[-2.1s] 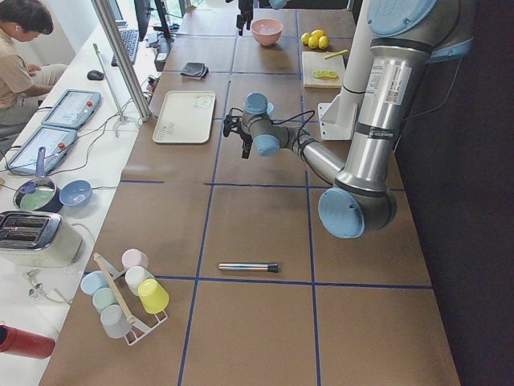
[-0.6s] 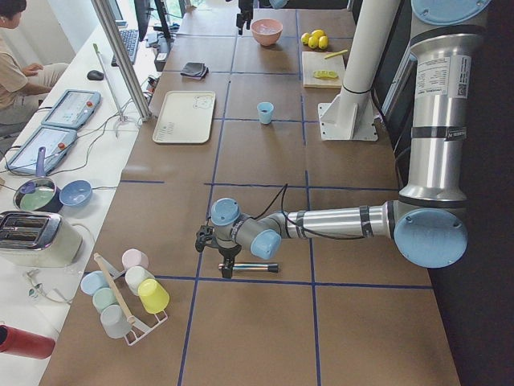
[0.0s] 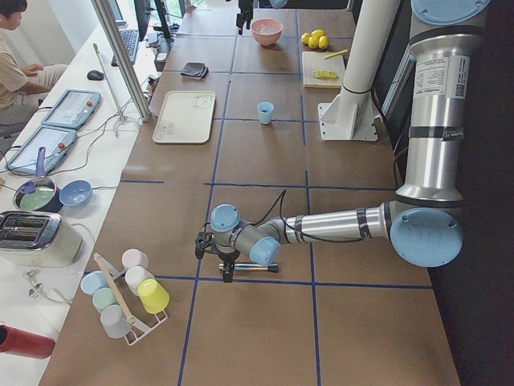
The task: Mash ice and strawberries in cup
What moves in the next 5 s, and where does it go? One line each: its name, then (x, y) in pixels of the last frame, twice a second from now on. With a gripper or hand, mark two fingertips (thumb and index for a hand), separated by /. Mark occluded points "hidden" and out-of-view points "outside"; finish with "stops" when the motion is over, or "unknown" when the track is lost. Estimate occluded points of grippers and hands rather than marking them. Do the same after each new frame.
steel muddler with black tip: (248, 267) (248, 267) (248, 266) (246, 255) (243, 212) (240, 134) (248, 106) (257, 79) (256, 80) (255, 81) (258, 84)
human hand on the left: (38, 73)/(44, 68) (50, 71)/(57, 67) (60, 69)/(68, 65) (67, 65)/(74, 60) (67, 65)/(74, 60) (67, 68)/(73, 63) (45, 45)/(48, 38) (23, 21)/(21, 13) (23, 22)/(22, 14) (25, 24)/(23, 16) (39, 37)/(40, 31)
human hand on the right: (48, 88)/(53, 89) (51, 84)/(56, 86) (54, 81)/(59, 83) (56, 79)/(61, 81) (56, 78)/(61, 81) (55, 80)/(60, 82) (42, 49)/(45, 47) (28, 17)/(29, 10) (31, 16)/(32, 8) (33, 15)/(36, 8) (40, 37)/(44, 33)
robot's left gripper: (230, 279)/(233, 256) (230, 278)/(233, 258) (230, 275)/(232, 260) (230, 263)/(231, 256) (224, 211)/(226, 205) (220, 128)/(223, 122) (234, 93)/(238, 87) (245, 69)/(249, 65) (252, 67)/(256, 63) (248, 70)/(252, 67) (247, 71)/(252, 68)

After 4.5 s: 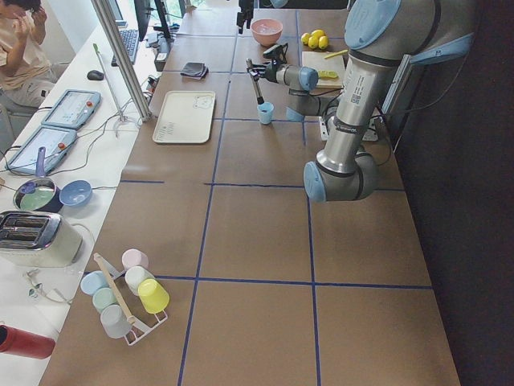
steel muddler with black tip: (255, 81) (258, 84) (260, 86) (262, 89) (263, 89) (263, 89) (258, 91) (247, 95) (237, 98) (239, 140) (242, 187)
human hand on the left: (24, 23)/(22, 15) (38, 37)/(39, 30) (53, 50)/(56, 46) (67, 64)/(72, 61) (69, 63)/(75, 60) stops
human hand on the right: (33, 14)/(35, 7) (40, 36)/(43, 32) (48, 57)/(52, 56) (55, 79)/(60, 81) stops
robot's left gripper: (248, 70)/(252, 67) (247, 71)/(252, 68) (253, 73)/(257, 70) (255, 77)/(259, 75) (255, 82)/(259, 80) (255, 83)/(259, 81) (255, 68)/(260, 65) (246, 59)/(250, 57) (227, 83)/(231, 81) (215, 130)/(219, 126) (221, 191)/(224, 186)

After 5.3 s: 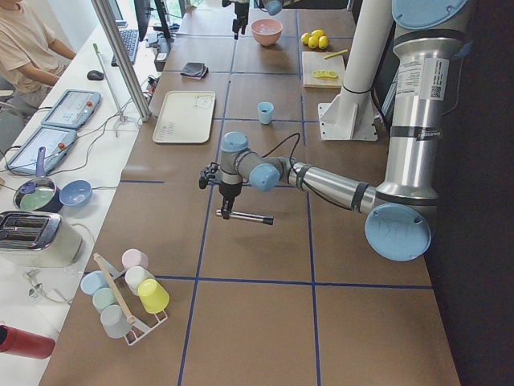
steel muddler with black tip: (245, 217) (247, 237) (247, 248) (247, 254) (248, 258) stops
robot's left gripper: (226, 219)/(228, 213) (230, 242)/(231, 237) (228, 252)/(230, 247) (227, 258)/(228, 253) (230, 263)/(231, 257) (231, 265)/(232, 259) (230, 266)/(232, 257) (227, 260)/(230, 245) (215, 240)/(219, 222) (198, 247)/(205, 226) (203, 260)/(209, 235)
robot's right gripper: (237, 42)/(243, 37) (237, 41)/(243, 36) (237, 41)/(243, 36) (237, 41)/(243, 36) (237, 41)/(243, 36) (237, 41)/(243, 36) (237, 41)/(243, 36) (236, 40)/(243, 35) (234, 31)/(240, 26) (234, 16)/(238, 10) (240, 9)/(241, 3)

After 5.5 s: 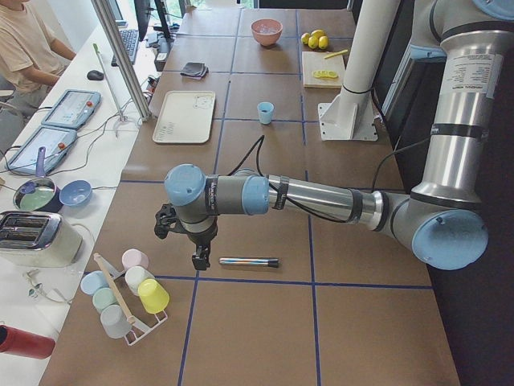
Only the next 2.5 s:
human hand on the left: (71, 60)/(77, 58) (71, 60)/(77, 58) (71, 60)/(77, 58) (71, 53)/(77, 51) (71, 45)/(78, 44) (71, 38)/(78, 37)
human hand on the right: (58, 77)/(63, 80) (58, 77)/(63, 80) (58, 77)/(63, 79) (66, 73)/(71, 76) (75, 69)/(80, 72) (83, 65)/(88, 69)
robot's left gripper: (207, 265)/(213, 236) (207, 263)/(214, 235) (213, 272)/(221, 244) (212, 273)/(219, 245) (211, 271)/(219, 244) (211, 268)/(219, 240)
robot's right gripper: (239, 6)/(240, 0) (245, 1)/outside (248, 1)/outside (249, 2)/outside stops

